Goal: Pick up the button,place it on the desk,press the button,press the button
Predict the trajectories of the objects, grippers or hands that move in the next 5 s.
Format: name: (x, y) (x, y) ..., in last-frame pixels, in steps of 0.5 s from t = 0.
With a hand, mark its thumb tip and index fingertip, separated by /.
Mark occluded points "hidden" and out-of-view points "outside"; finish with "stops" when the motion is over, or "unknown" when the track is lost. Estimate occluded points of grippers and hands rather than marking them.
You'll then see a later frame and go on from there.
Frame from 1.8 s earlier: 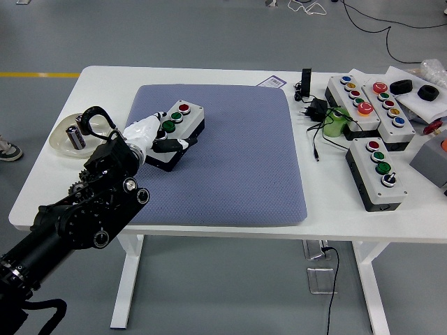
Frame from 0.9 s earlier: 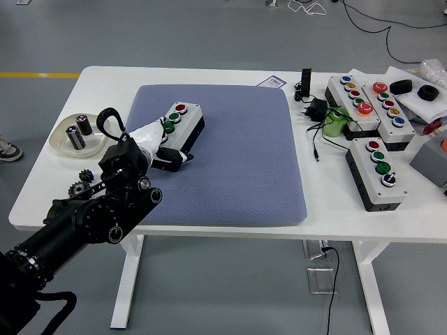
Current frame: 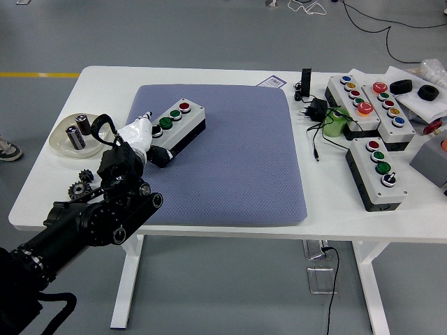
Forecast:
grey push-button control box: (173, 132) (175, 131) (177, 128) (187, 123) (210, 133) (224, 151) (222, 157) (218, 159) stops
white and black robot hand: (172, 157)/(151, 114) (172, 156)/(153, 119) (177, 149)/(157, 115) (184, 146)/(168, 110) (198, 155)/(193, 116) (206, 170)/(210, 130) (203, 176)/(209, 136) (199, 178)/(206, 137) (203, 173)/(209, 131) (214, 155)/(220, 104) (219, 154)/(232, 113)

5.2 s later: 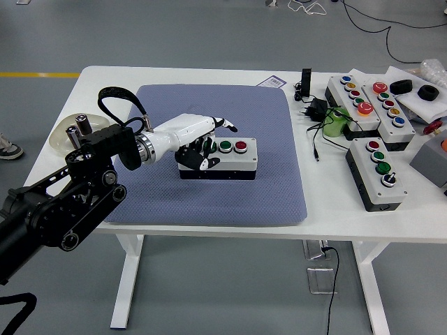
white and black robot hand: (219, 161)/(236, 131) (212, 163)/(228, 141) (212, 166)/(228, 144) (218, 162)/(234, 141) (224, 164)/(241, 143) (226, 166)/(241, 144) (223, 168)/(239, 144) (221, 130)/(234, 104) (169, 89)/(156, 70) (118, 70)/(127, 82) (107, 75)/(125, 85)

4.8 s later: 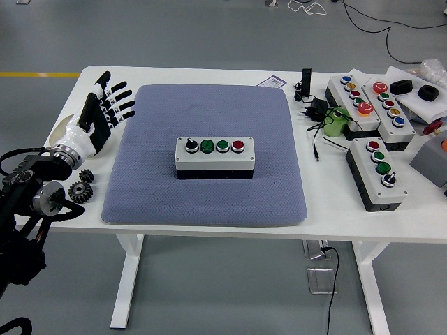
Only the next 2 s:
white and black robot hand: (108, 73)/(126, 84) (106, 77)/(125, 87) (98, 72)/(117, 80) (91, 69)/(111, 76) (92, 73)/(112, 80)

